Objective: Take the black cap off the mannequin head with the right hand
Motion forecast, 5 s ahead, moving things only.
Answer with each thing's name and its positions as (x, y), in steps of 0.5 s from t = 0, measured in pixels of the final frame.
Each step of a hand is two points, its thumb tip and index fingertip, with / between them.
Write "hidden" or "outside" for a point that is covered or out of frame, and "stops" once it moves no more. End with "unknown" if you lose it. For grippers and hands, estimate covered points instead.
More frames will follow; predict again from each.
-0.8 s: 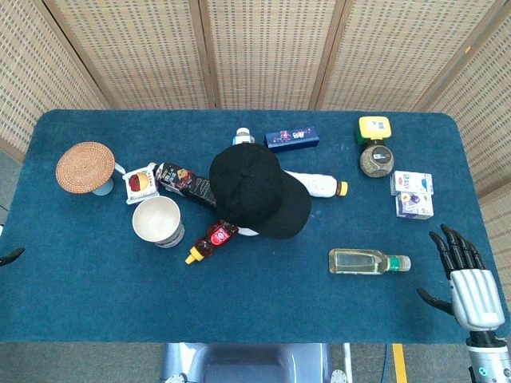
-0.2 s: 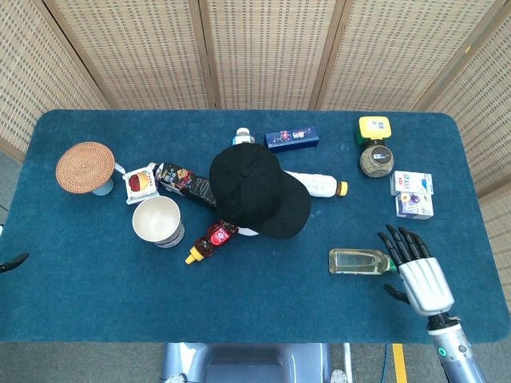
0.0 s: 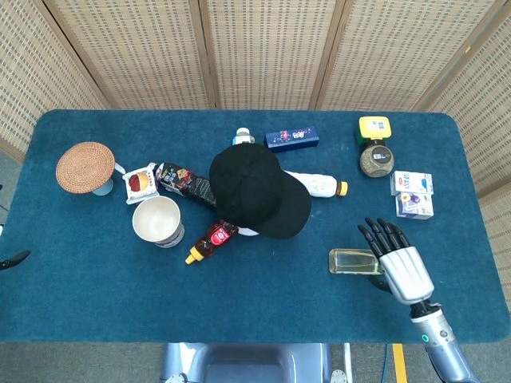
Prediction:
black baseball cap: (257, 191) (257, 191) (257, 191) (257, 191) (256, 191) (255, 189) (252, 187) (249, 184) (246, 178) (263, 167) (286, 164)
left robot hand: (30, 251)/(2, 186) (20, 253)/(0, 191) (19, 249)/(0, 189) (18, 248)/(0, 189) (18, 248)/(0, 189) (18, 249)/(0, 189) (18, 249)/(0, 189) (17, 250)/(0, 190) stops
right robot hand: (367, 276)/(359, 226) (342, 266)/(331, 220) (310, 255)/(303, 215) (299, 244)/(297, 211) (293, 236)/(295, 209) (292, 233)/(296, 211) (289, 231)/(293, 214) (285, 225)/(290, 214) (281, 221)/(285, 208) (269, 211)/(272, 196) (266, 197)/(266, 182)

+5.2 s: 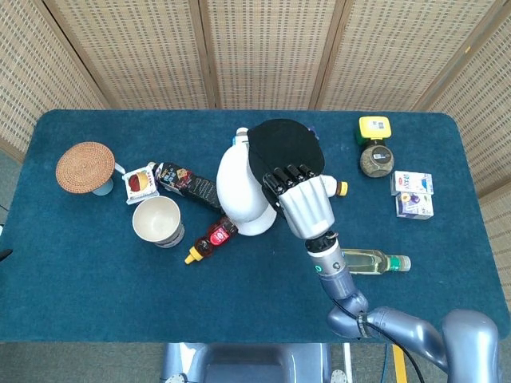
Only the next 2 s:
black baseball cap: (285, 160) (328, 115) (343, 148) (340, 178) (334, 192)
right robot hand: (266, 192)/(265, 176) (297, 156)/(294, 141) (314, 174)/(308, 162) (320, 192)/(310, 168) (342, 209)/(335, 164)

